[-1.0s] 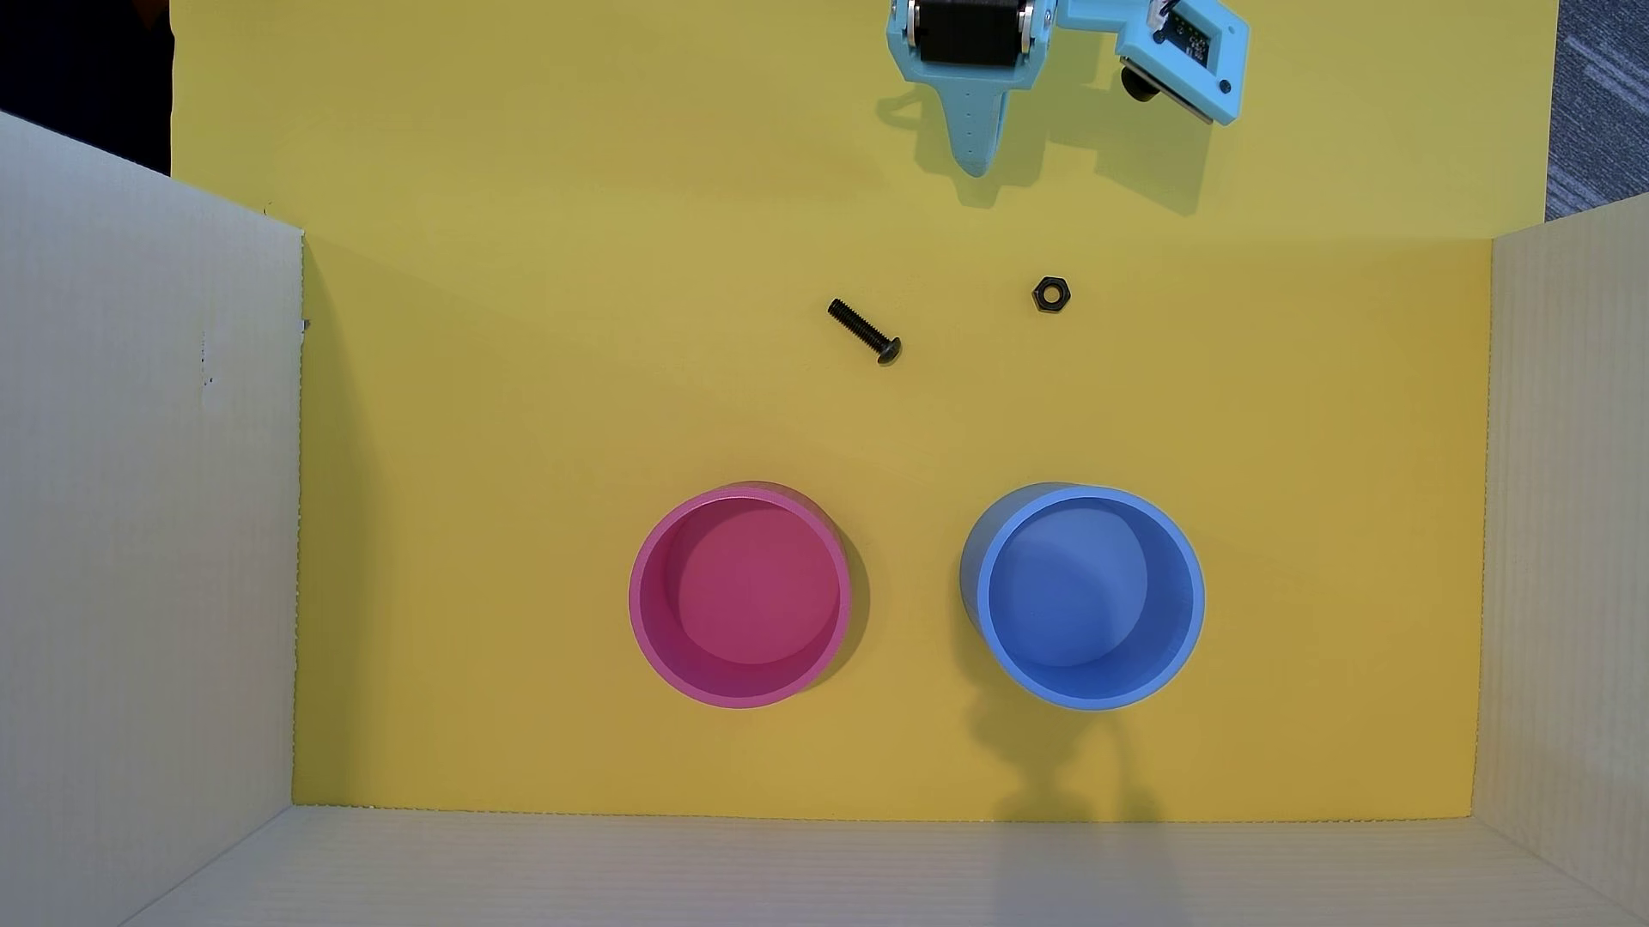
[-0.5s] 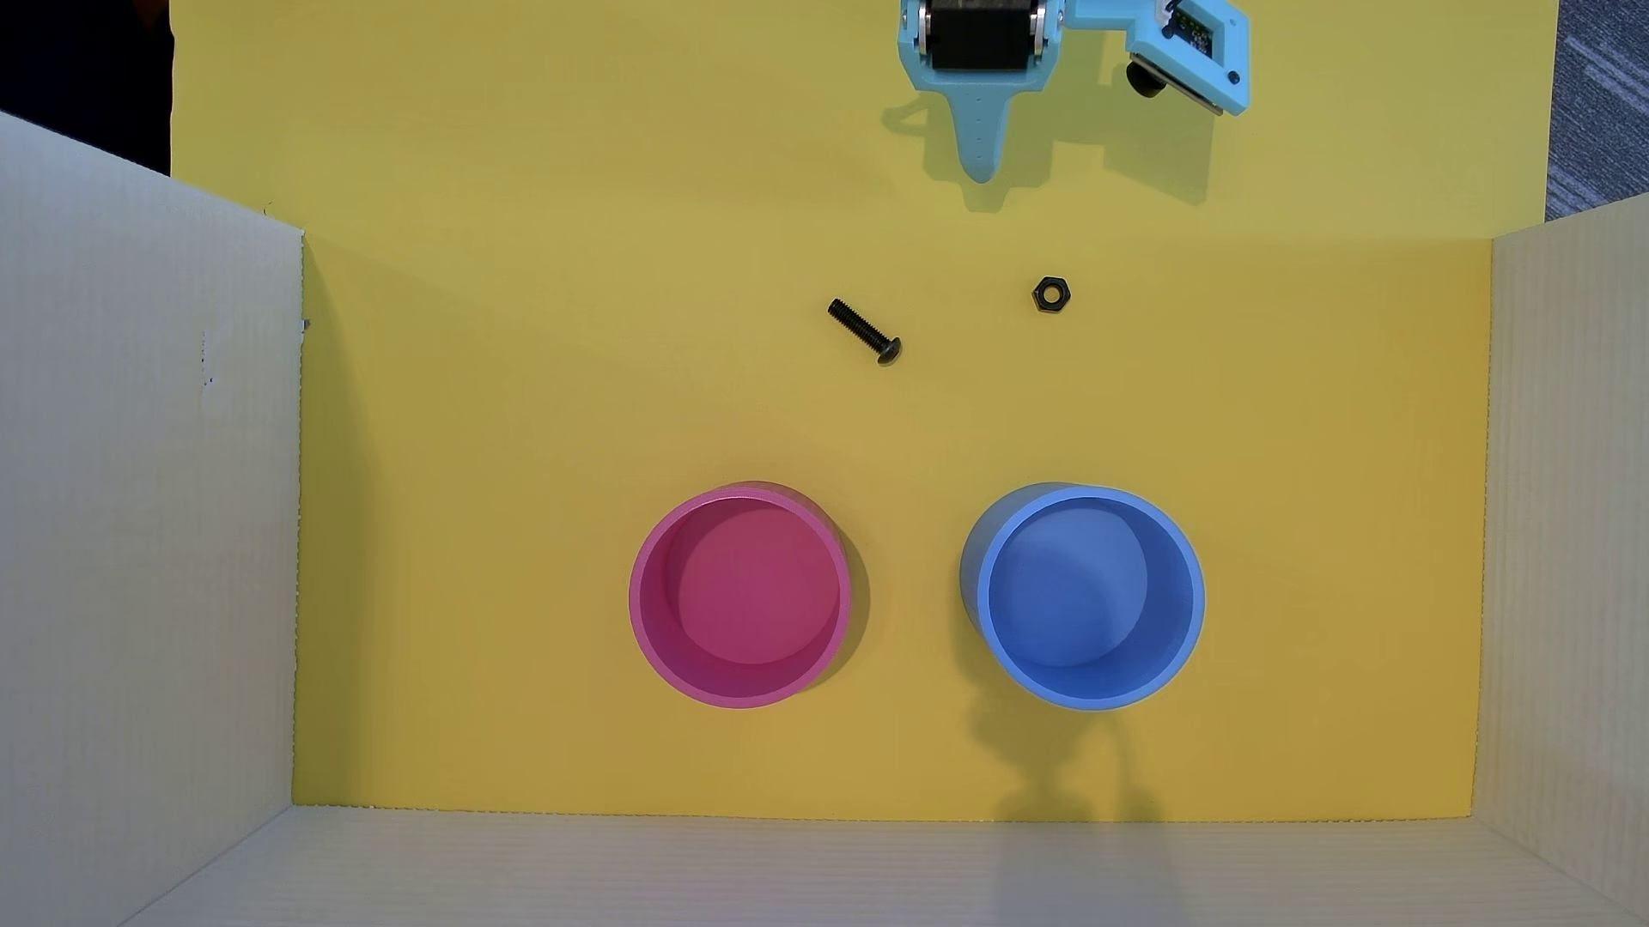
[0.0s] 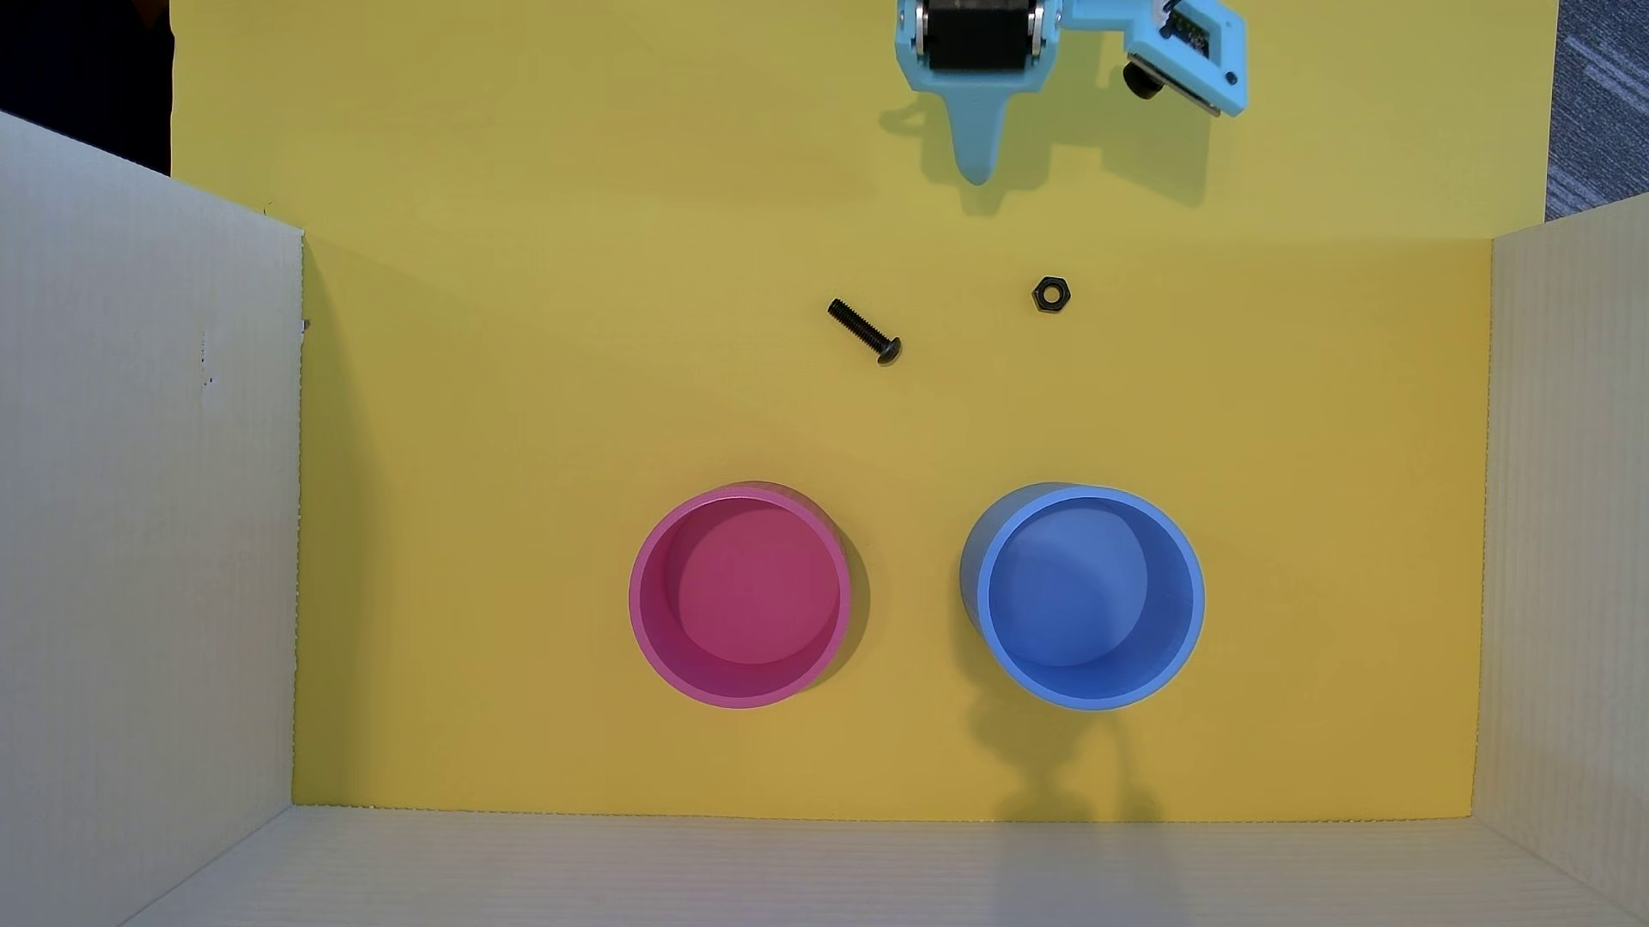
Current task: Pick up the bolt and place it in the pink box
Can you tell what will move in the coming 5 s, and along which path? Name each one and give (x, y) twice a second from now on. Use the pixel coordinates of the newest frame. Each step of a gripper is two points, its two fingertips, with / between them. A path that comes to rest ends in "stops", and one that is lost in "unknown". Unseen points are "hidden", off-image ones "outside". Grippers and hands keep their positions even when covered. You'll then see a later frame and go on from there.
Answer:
black bolt: (866, 330) (866, 330) (866, 330) (866, 330) (866, 330) (866, 330) (866, 330) (866, 330) (866, 330) (879, 317) (873, 371)
gripper: (972, 167)/(972, 169) (921, 166)/(921, 168) (916, 230)/(915, 233) (909, 230)/(908, 234) (907, 244)/(890, 292) (871, 258)/(850, 305) (871, 257)/(850, 303) (869, 269)/(848, 316) (879, 275)/(860, 323) (879, 272)/(877, 278) (872, 338)/(869, 344)

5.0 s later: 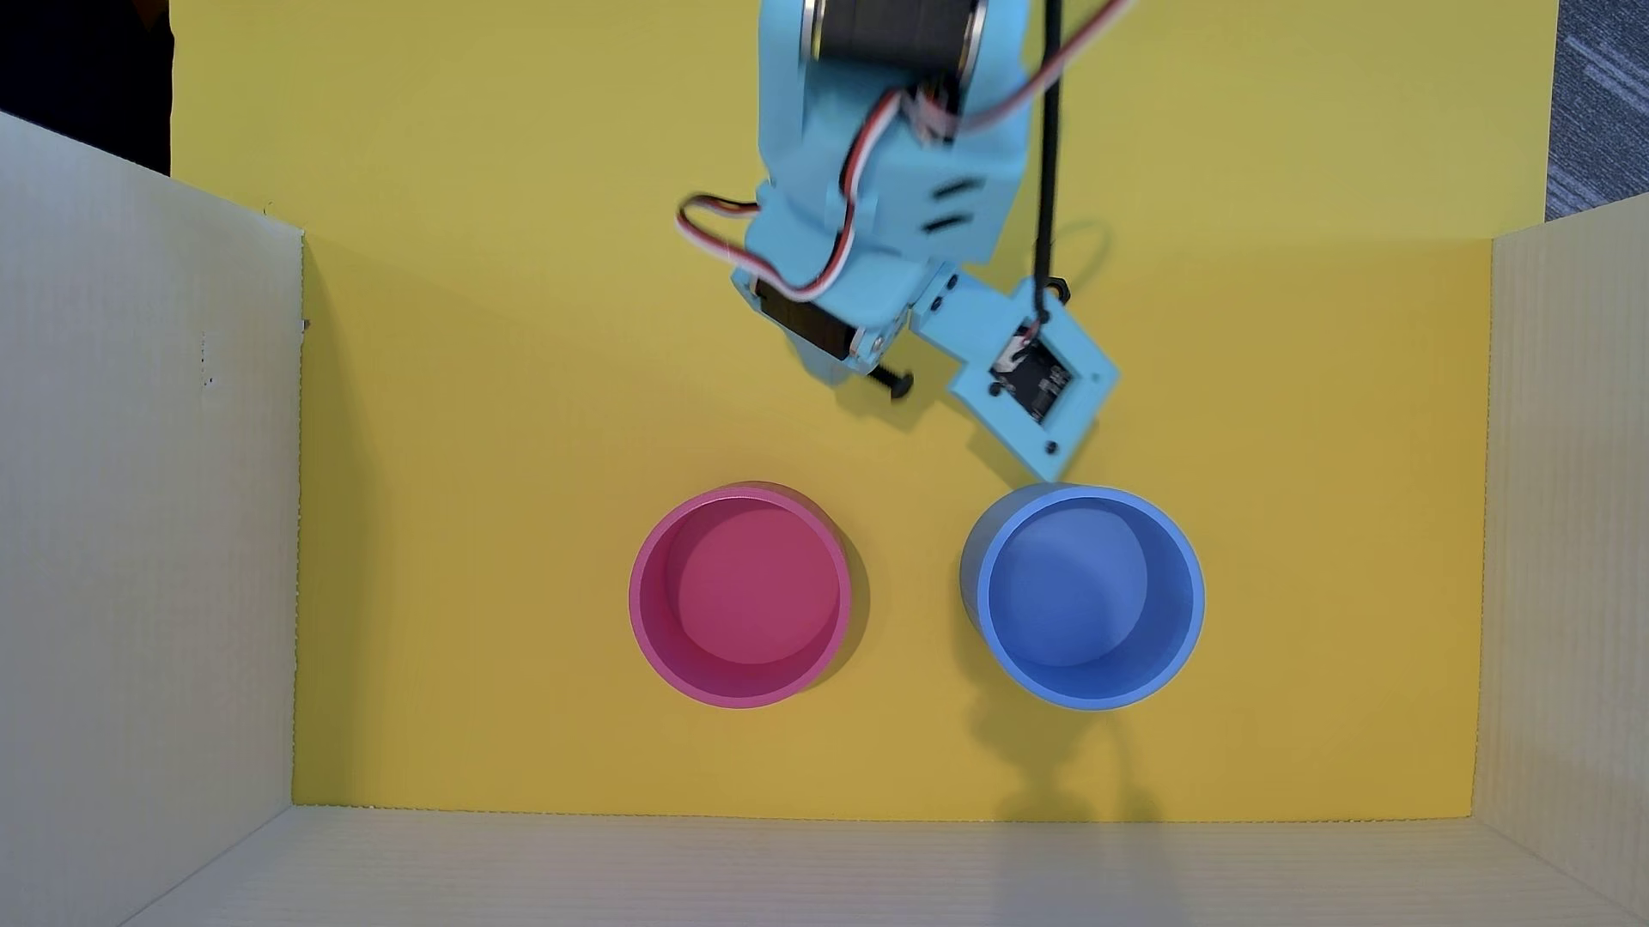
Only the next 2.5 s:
black bolt: (873, 371) (836, 503) (790, 563) (786, 597) stops
gripper: (872, 338)/(869, 344) (829, 482)/(826, 489) (809, 513)/(805, 519) (801, 513)/(785, 544) (870, 375)/(869, 377) (893, 274)/(893, 274)

